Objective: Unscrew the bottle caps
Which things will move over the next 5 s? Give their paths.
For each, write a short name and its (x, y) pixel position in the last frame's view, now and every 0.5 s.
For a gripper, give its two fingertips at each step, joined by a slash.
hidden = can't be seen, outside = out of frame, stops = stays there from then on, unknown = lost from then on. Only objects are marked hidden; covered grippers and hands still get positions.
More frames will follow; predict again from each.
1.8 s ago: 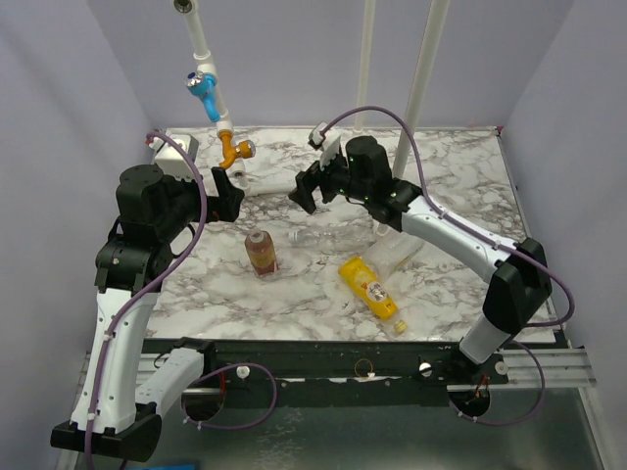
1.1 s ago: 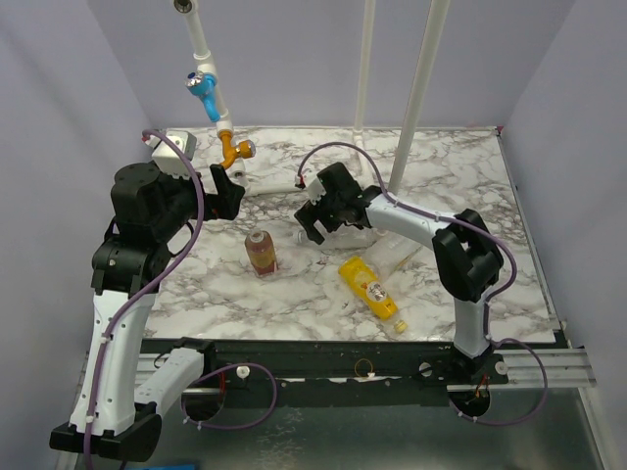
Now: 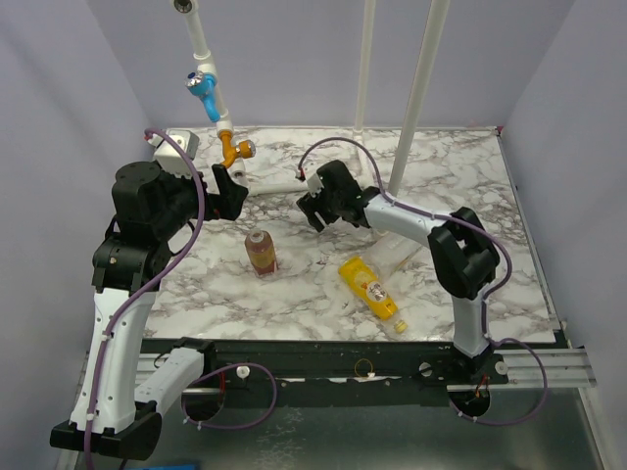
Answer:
small clear plastic bottle: (343, 219) (328, 152) (287, 168) (257, 186) (257, 190) (252, 194) (252, 200) (255, 206) (259, 212) (252, 210) (251, 203)
blue and white bottle cap: hidden (305, 111) (284, 116) (255, 137) (248, 134) (238, 143) (243, 152) (255, 160) (266, 167) (270, 163) (269, 157)
robot's left gripper: (210, 183)/(247, 189) (231, 182)/(263, 195) (251, 189)/(275, 214) (259, 194)/(279, 222) (264, 202)/(275, 219) (260, 204)/(272, 223) (259, 209)/(271, 226) (260, 211)/(271, 228) (258, 204)/(278, 237) (264, 202)/(277, 225) (266, 205)/(275, 220)
robot's right gripper: (311, 221)/(328, 204) (301, 142)/(324, 130) (269, 155)/(280, 144) (240, 179)/(248, 164) (239, 176)/(248, 161) (231, 184)/(251, 162) (239, 156)/(264, 125) (230, 173)/(247, 153) (247, 178)/(256, 166) (252, 172)/(259, 161) (251, 159)/(268, 141)

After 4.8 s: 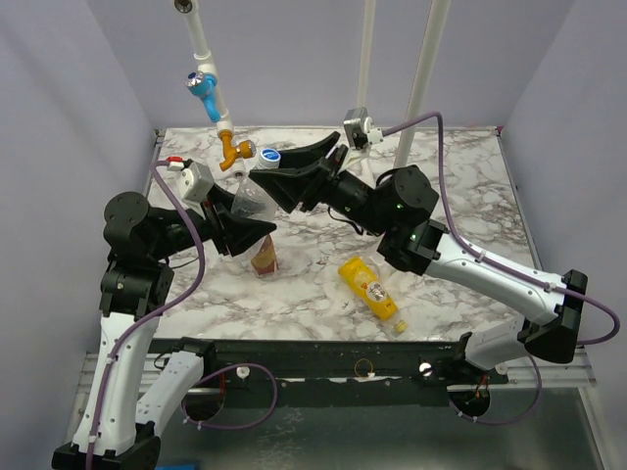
small clear plastic bottle: (252, 205) (251, 202) (251, 197) (256, 209) (263, 243) (253, 212) (244, 195) (248, 199) (258, 218) (254, 206) (254, 201)
blue and white bottle cap: (269, 157) hidden (263, 152) (272, 164) (287, 201) (273, 167) hidden hidden (281, 175) (273, 161) (274, 161)
robot's left gripper: (268, 207)/(276, 222) (263, 202)/(273, 216) (260, 200)/(271, 216) (262, 205)/(272, 220) (278, 238)/(278, 258) (267, 212)/(275, 229) (248, 195)/(262, 211) (251, 197)/(263, 213) (275, 225)/(278, 244) (267, 206)/(275, 223) (260, 201)/(271, 217)
robot's right gripper: (251, 171)/(263, 154) (248, 137)/(268, 119) (244, 156)/(257, 146) (250, 163)/(259, 155) (268, 215)/(266, 198) (262, 182)/(280, 144) (244, 160)/(265, 140) (248, 159)/(256, 151) (267, 197)/(266, 181) (261, 174)/(282, 129) (309, 182)/(334, 166)

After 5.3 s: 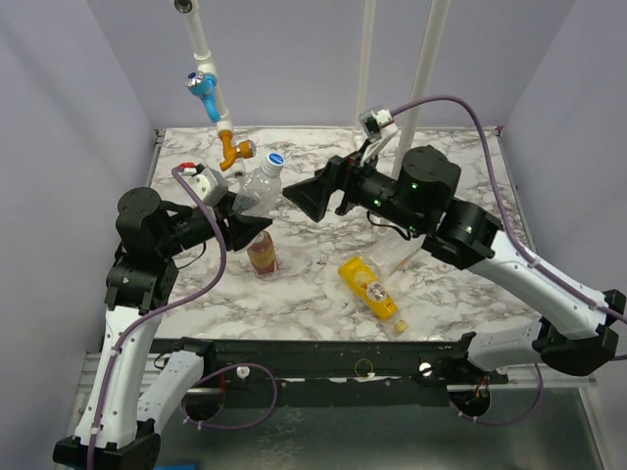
small clear plastic bottle: (255, 199) (254, 203) (255, 204) (258, 207) (261, 217) (256, 210) (252, 198) (249, 193) (259, 216) (257, 215) (249, 196)
blue and white bottle cap: (274, 161) (274, 164) hidden hidden hidden (274, 162) (266, 151) (263, 145) (282, 167) (281, 171) hidden
robot's left gripper: (261, 203)/(272, 218) (262, 210)/(272, 225) (261, 209)/(271, 224) (264, 210)/(274, 224) (279, 225)/(281, 243) (271, 211)/(278, 227) (256, 191)/(268, 206) (259, 195)/(270, 210) (278, 233)/(278, 253) (272, 212)/(278, 229) (257, 196)/(269, 211)
robot's right gripper: (284, 189)/(313, 173) (258, 160)/(283, 139) (245, 166)/(261, 154) (253, 166)/(261, 160) (256, 193)/(256, 178) (260, 159)/(280, 127) (248, 147)/(269, 131) (254, 152)/(261, 145) (277, 201)/(276, 186) (274, 166)/(292, 127) (250, 144)/(276, 123)

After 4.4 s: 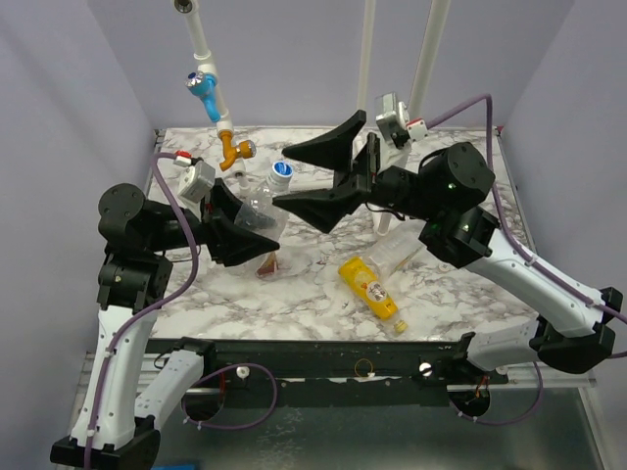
small clear plastic bottle: (259, 220) (249, 196) (249, 195) (250, 196) (252, 197) (250, 193) (248, 189) (247, 189) (255, 201) (256, 206) (257, 205)
blue and white bottle cap: (281, 171) hidden hidden (264, 152) (267, 155) hidden hidden (262, 145) (283, 150) (350, 177) hidden
robot's left gripper: (276, 223)/(279, 240) (258, 196)/(269, 212) (257, 196)/(269, 211) (257, 195)/(269, 211) (274, 213)/(279, 232) (274, 212)/(279, 229) (254, 191)/(267, 207) (253, 192)/(266, 207) (263, 202)/(273, 219) (268, 210)/(276, 226) (267, 207)/(276, 224)
robot's right gripper: (275, 194)/(284, 148) (250, 142)/(277, 119) (249, 150)/(271, 130) (250, 154)/(257, 147) (270, 182)/(272, 168) (268, 187)/(281, 139) (246, 142)/(274, 120) (246, 152)/(258, 143) (260, 160)/(266, 148) (323, 161)/(331, 150) (393, 228)/(404, 228)

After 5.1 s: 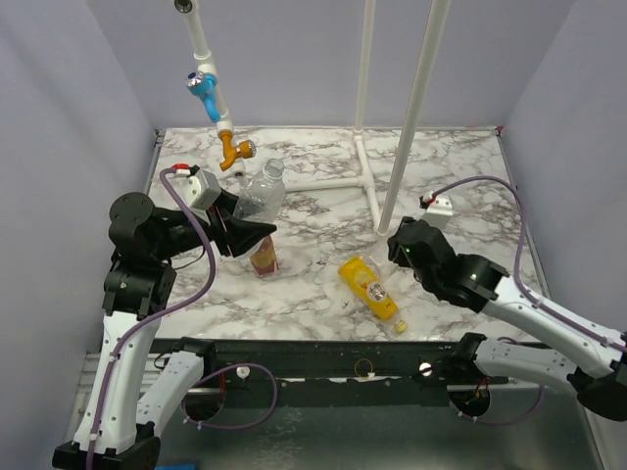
small clear plastic bottle: (258, 205) (257, 204) (256, 204) (256, 204) (258, 202) (260, 201) (264, 202) (273, 201) (299, 201) (309, 217) (309, 220)
robot's left gripper: (267, 207)/(275, 223) (266, 206)/(275, 223) (266, 207)/(275, 223) (266, 207)/(274, 223) (268, 206)/(276, 222) (271, 207)/(278, 222) (265, 202)/(282, 232) (245, 203)/(272, 229) stops
robot's right gripper: (394, 238)/(405, 240) (411, 262)/(420, 266) (405, 268)/(426, 282) (375, 211)/(399, 209) (328, 184)/(333, 158) (275, 185)/(274, 153) (261, 172)/(263, 161) (285, 168)/(293, 159) (293, 172)/(302, 164) (301, 193)/(310, 185) (297, 200)/(314, 186)

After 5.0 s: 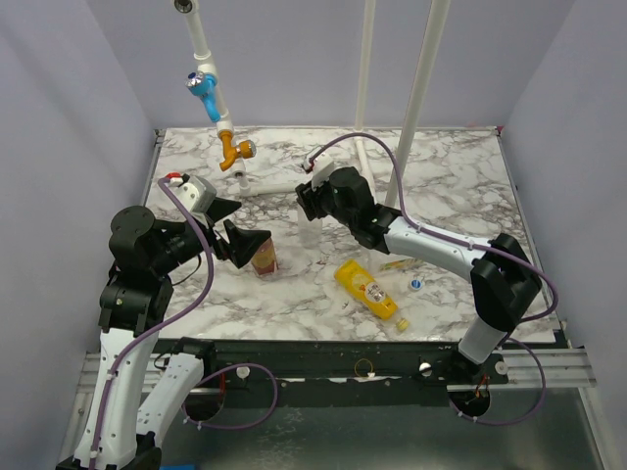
yellow bottle with yellow cap: (368, 292) (368, 292) (368, 292) (368, 292) (365, 293) (349, 271) (314, 216) (280, 203) (270, 215) (263, 220) (257, 221)
robot's left gripper: (244, 204)/(271, 230) (245, 204)/(271, 231) (245, 204)/(272, 231) (249, 202)/(274, 230) (250, 202)/(274, 231) (250, 200)/(274, 231) (235, 183)/(261, 229) (249, 203)/(254, 224) (260, 207)/(257, 218) (258, 206)/(254, 217) (252, 204)/(251, 214)
robot's right gripper: (298, 199)/(313, 187) (294, 201)/(318, 182) (317, 220)/(347, 201) (357, 283)/(388, 276) (350, 302)/(381, 294) (345, 286)/(364, 281) (308, 225)/(324, 215) (269, 223)/(283, 211) (265, 235)/(278, 223) (256, 244)/(268, 232) (244, 235)/(266, 212)

